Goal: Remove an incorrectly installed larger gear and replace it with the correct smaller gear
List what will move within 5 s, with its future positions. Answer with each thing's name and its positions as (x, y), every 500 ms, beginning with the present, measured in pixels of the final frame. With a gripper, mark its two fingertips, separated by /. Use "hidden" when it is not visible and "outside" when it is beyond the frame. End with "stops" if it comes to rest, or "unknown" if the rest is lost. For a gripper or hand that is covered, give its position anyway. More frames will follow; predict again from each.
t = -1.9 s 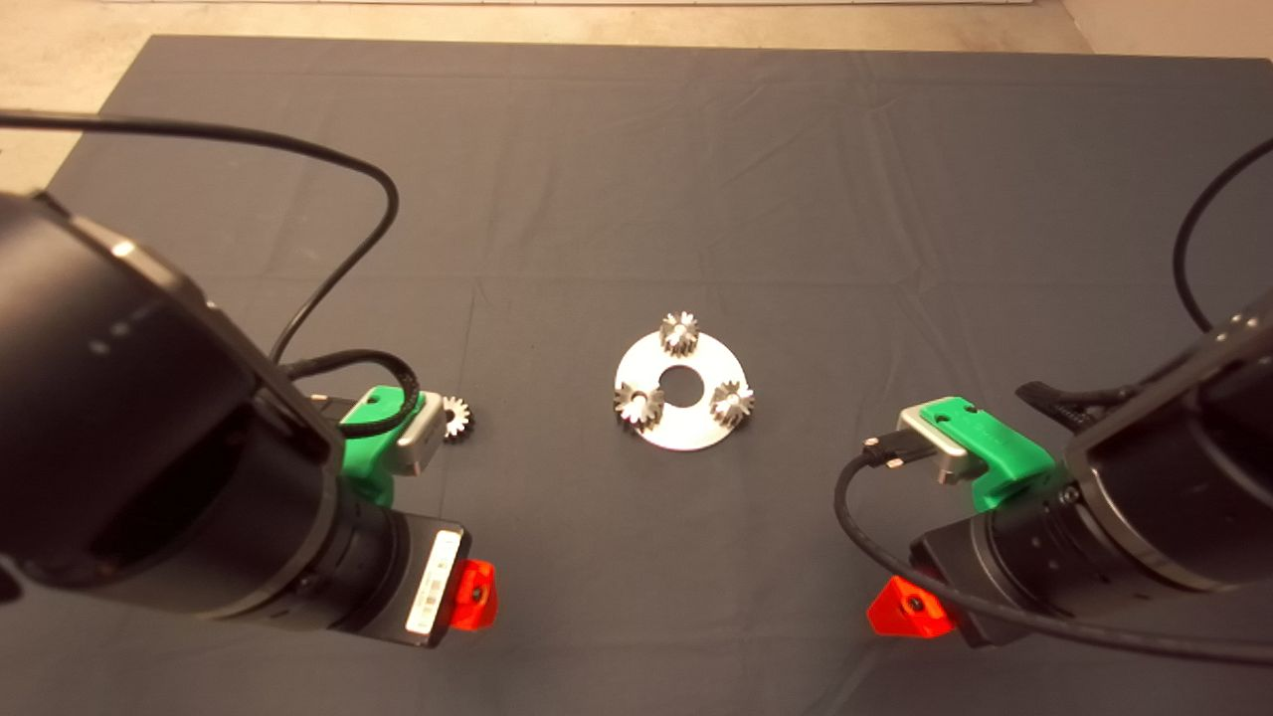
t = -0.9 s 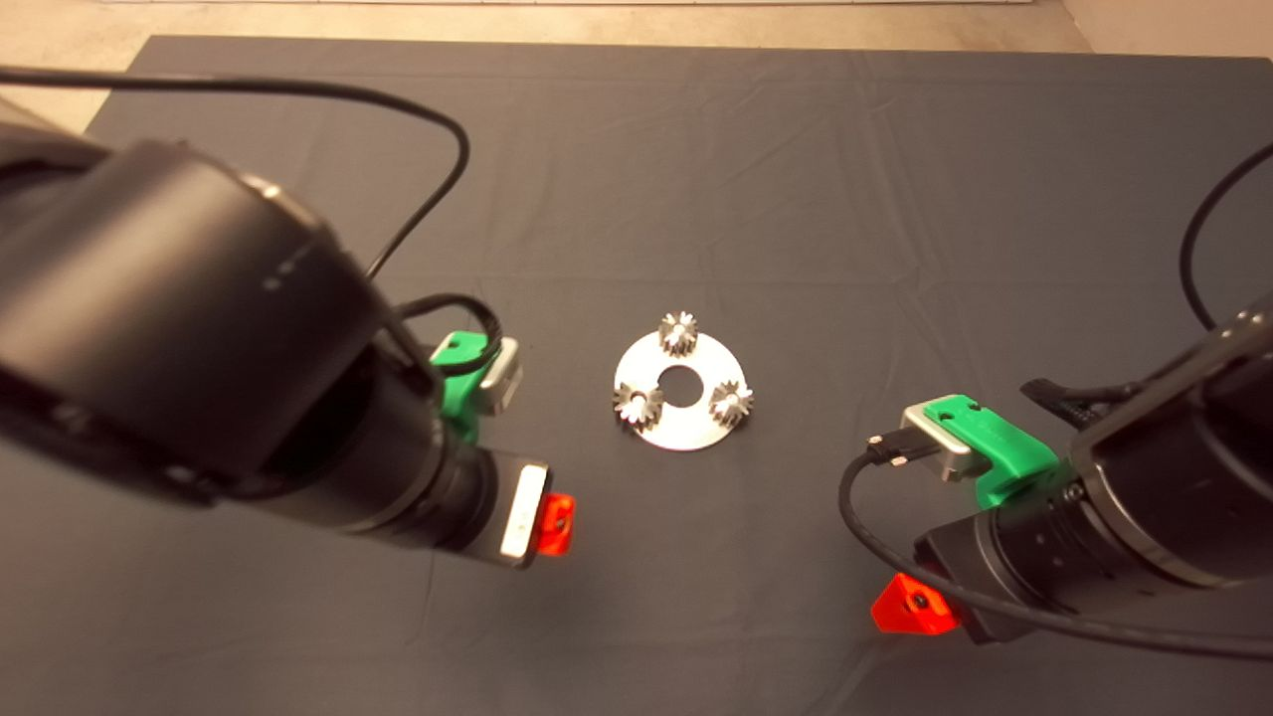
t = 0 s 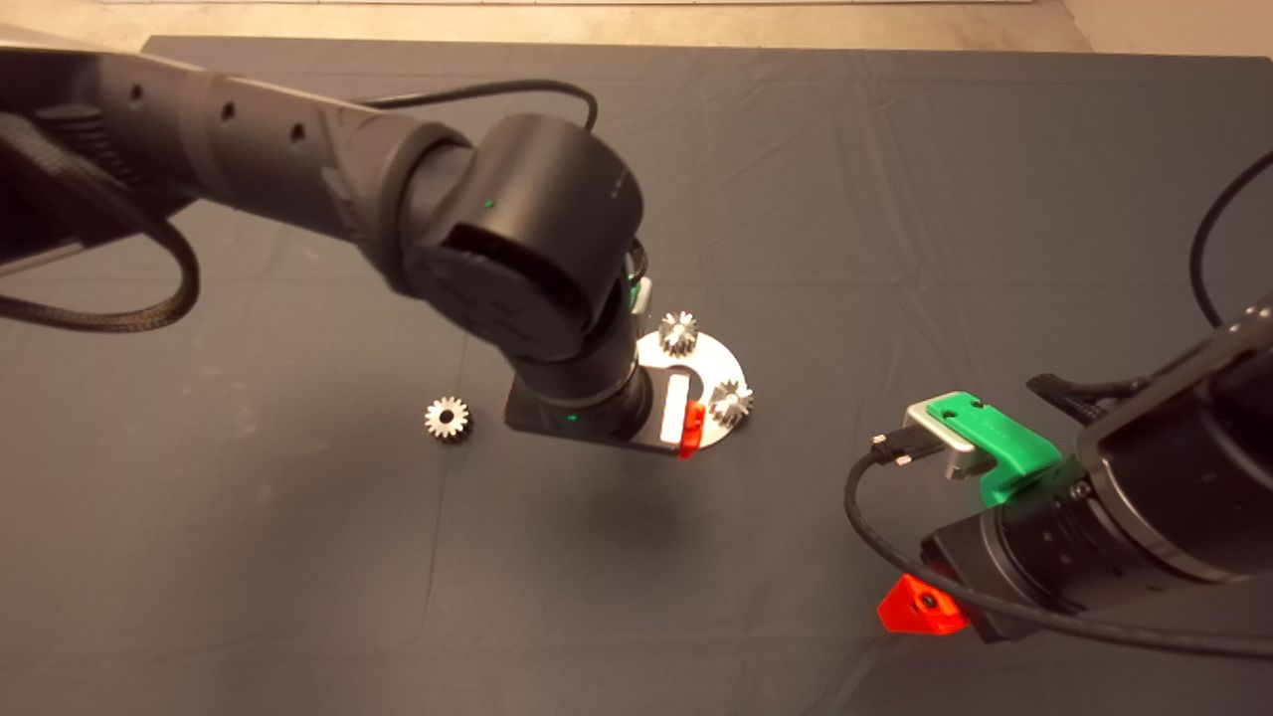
left gripper: (557, 432)/(690, 452) (590, 392)/(722, 412) (597, 390)/(718, 408) (593, 407)/(707, 423) (590, 404)/(696, 420) (587, 400)/(686, 416) (592, 405)/(677, 417) (598, 408)/(672, 419) stops
right gripper: (887, 631)/(877, 611) (952, 597)/(942, 581) stops

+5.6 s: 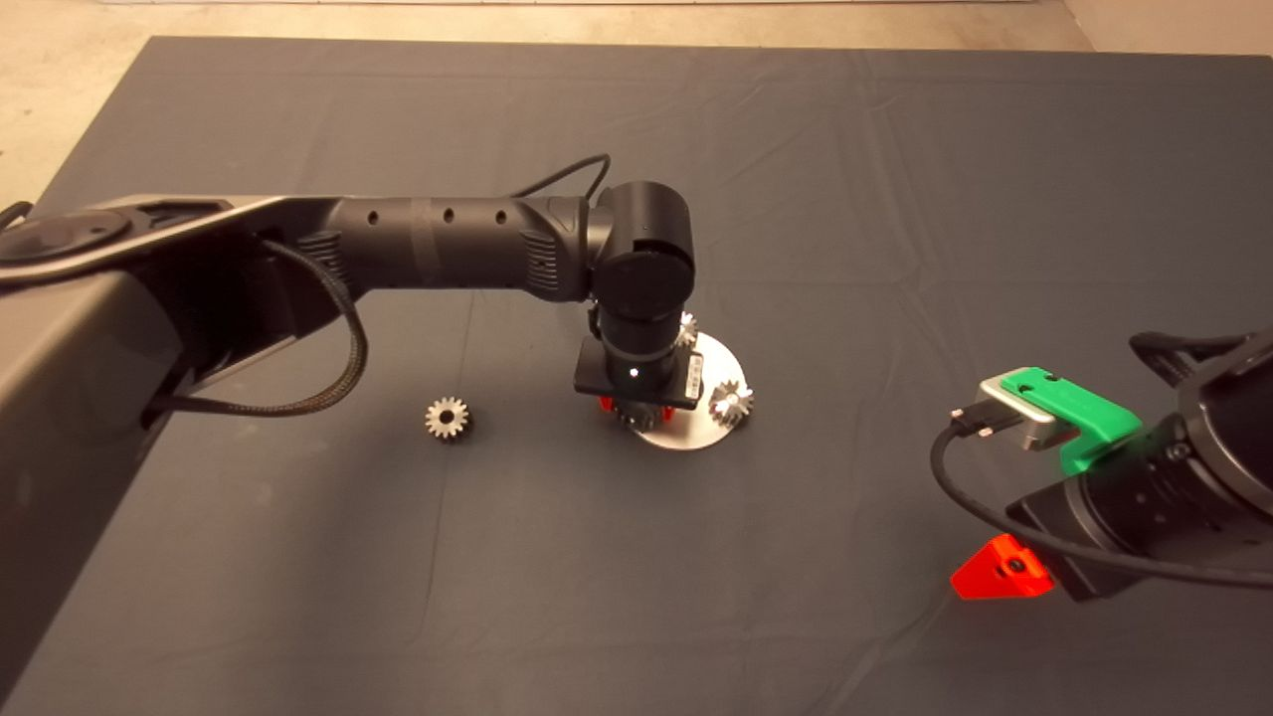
larger silver gear: (639, 406) (639, 374) (636, 359) (602, 346) (547, 330) (529, 332) (513, 334) (511, 335) (509, 336) (489, 338) (466, 341)
left gripper: (609, 412)/(666, 422) (609, 376)/(668, 384) (605, 359)/(666, 368) (571, 347)/(631, 356) (517, 332)/(575, 340) (500, 335)/(558, 342) (484, 338)/(543, 344) (479, 336)/(543, 344) (472, 334)/(538, 342) (443, 336)/(517, 342) (403, 350)/(489, 354)

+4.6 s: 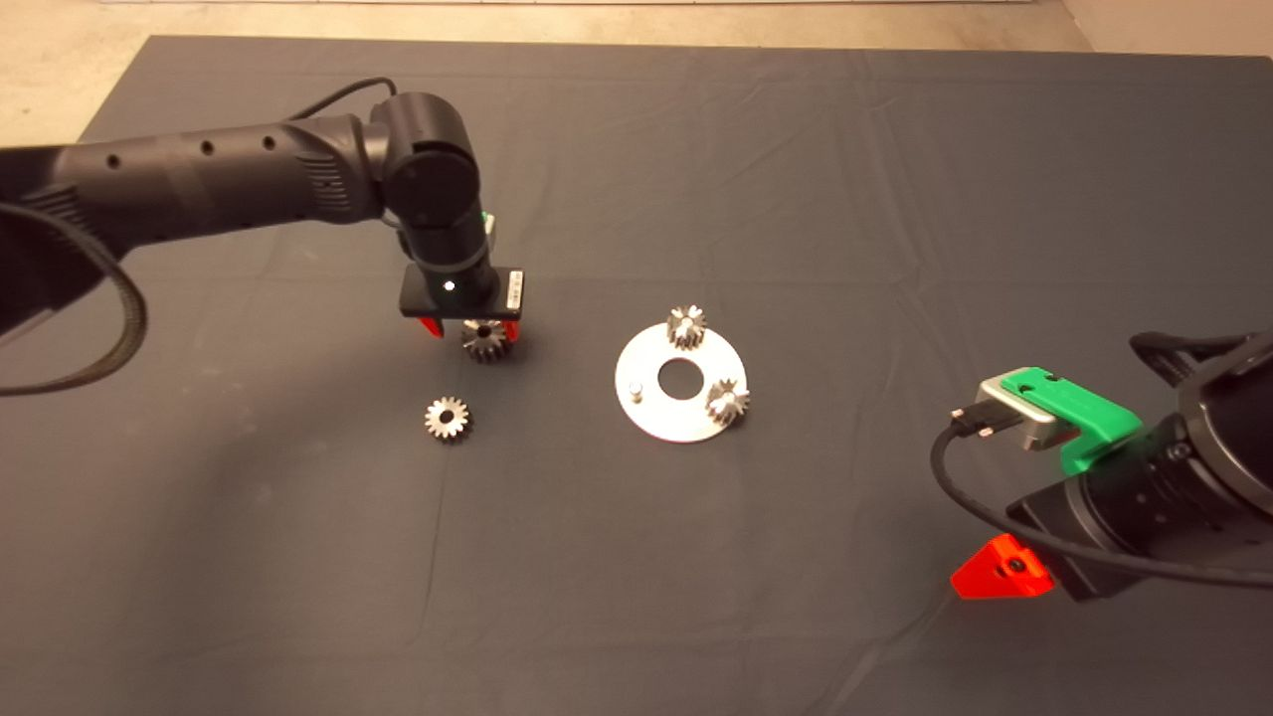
larger silver gear: (485, 338) (461, 342) stops
left gripper: (438, 336)/(513, 342) (395, 353)/(483, 357) (382, 374)/(478, 376) (371, 395)/(475, 396) (360, 416)/(471, 416) (362, 429)/(474, 431) (373, 419)/(481, 421) (386, 412)/(488, 414) (384, 414)/(483, 416) (385, 420)/(480, 423) (392, 430)/(481, 434)

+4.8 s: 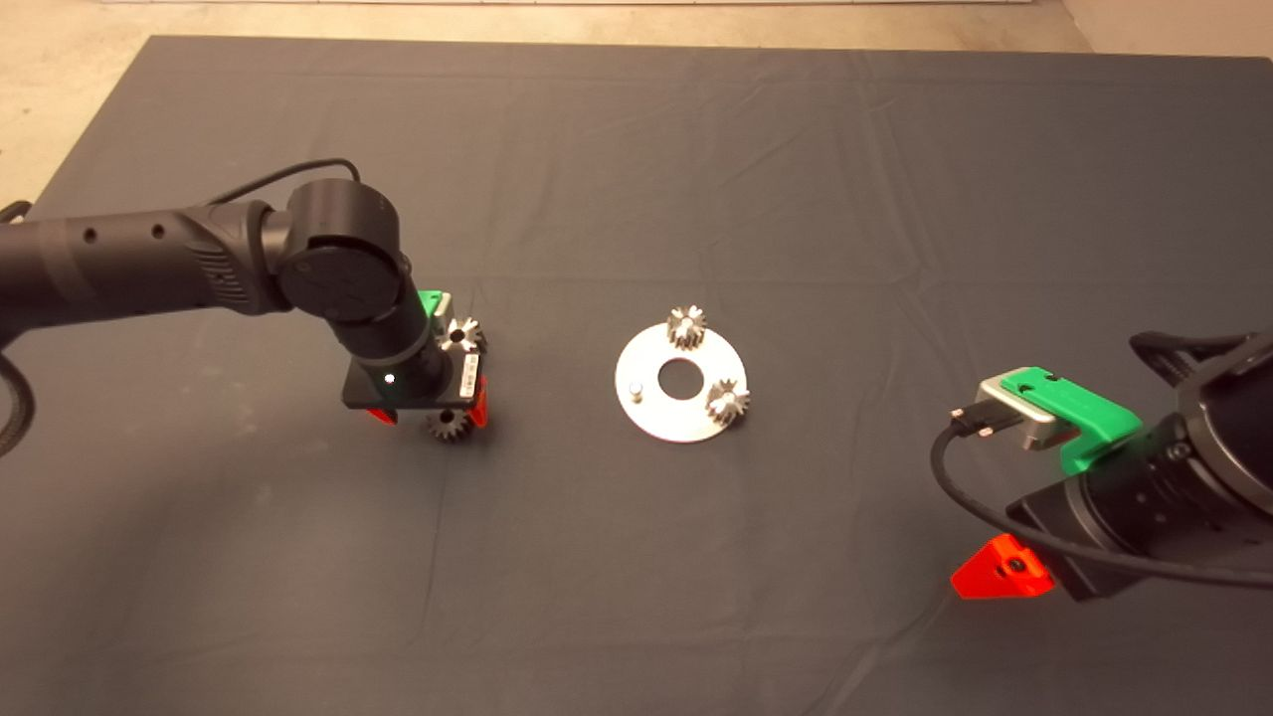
right gripper: (961, 597)/(951, 579) (961, 597)/(951, 579) (961, 597)/(951, 579) (961, 597)/(951, 579) (961, 597)/(951, 579) (987, 589)/(977, 571) stops

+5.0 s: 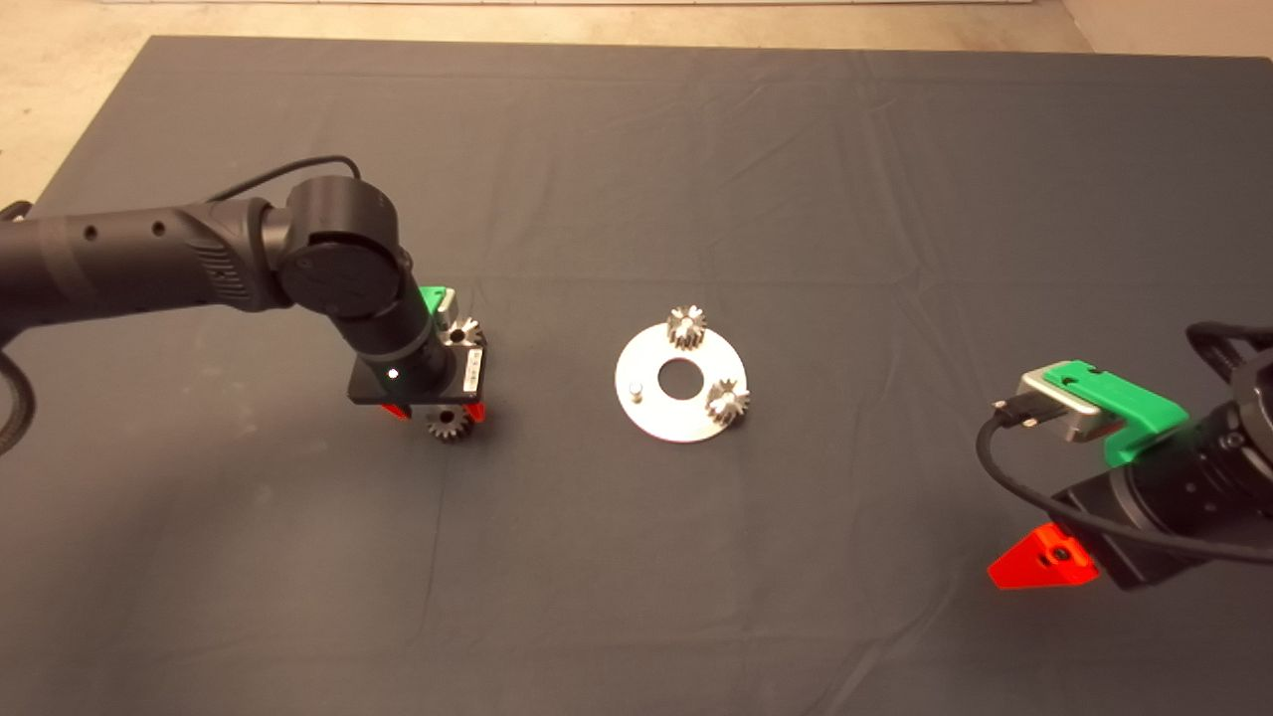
left gripper: (406, 420)/(477, 422) (407, 420)/(479, 422) (409, 420)/(479, 422) (408, 418)/(478, 418) (408, 418)/(477, 418) (408, 421)/(477, 421) (416, 425)/(479, 427) (420, 426)/(477, 428) (422, 428)/(473, 428) (423, 427)/(475, 429) (446, 416)/(499, 422)

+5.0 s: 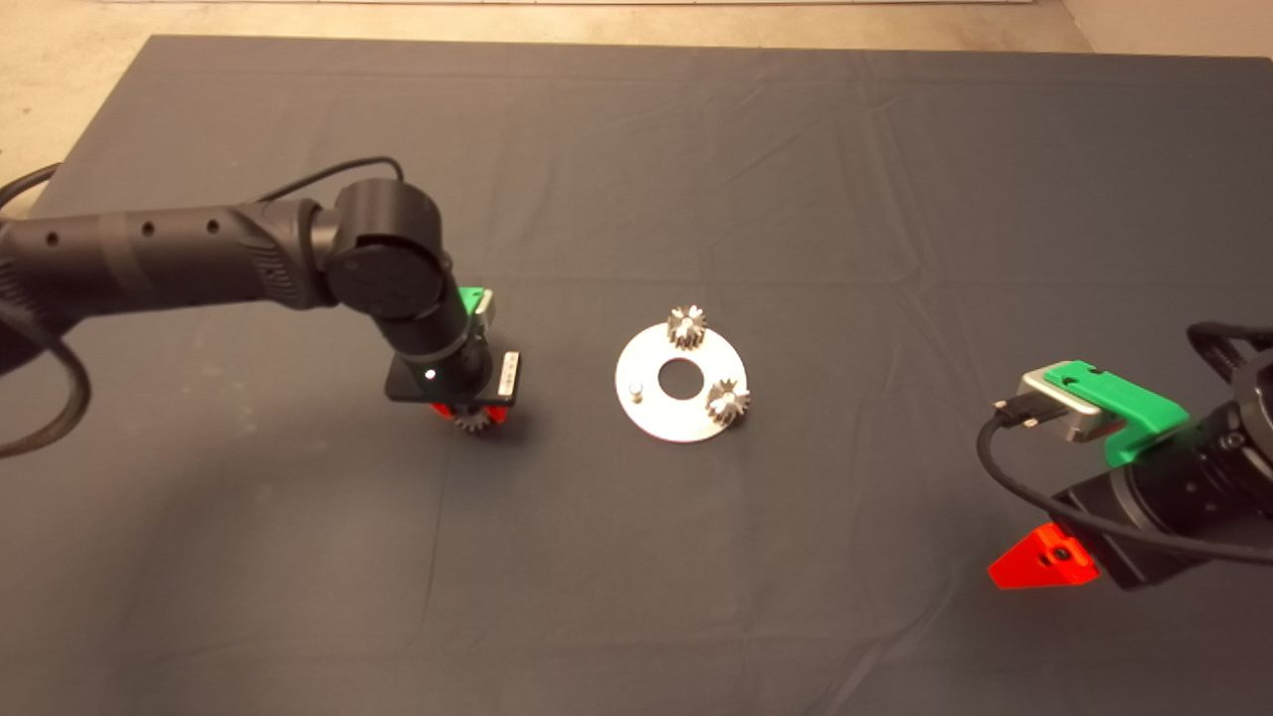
smaller silver gear: (471, 414) (524, 388) (598, 390) (647, 380) (642, 360) (644, 362) (644, 365) (644, 377) (644, 383) (640, 381) (630, 376)
left gripper: (446, 416)/(499, 422) (496, 384)/(548, 395) (570, 383)/(622, 398) (619, 372)/(672, 386) (615, 360)/(670, 368) (617, 362)/(672, 372) (617, 365)/(672, 377) (617, 376)/(672, 388) (617, 382)/(672, 394) (614, 380)/(668, 392) (603, 374)/(657, 386)

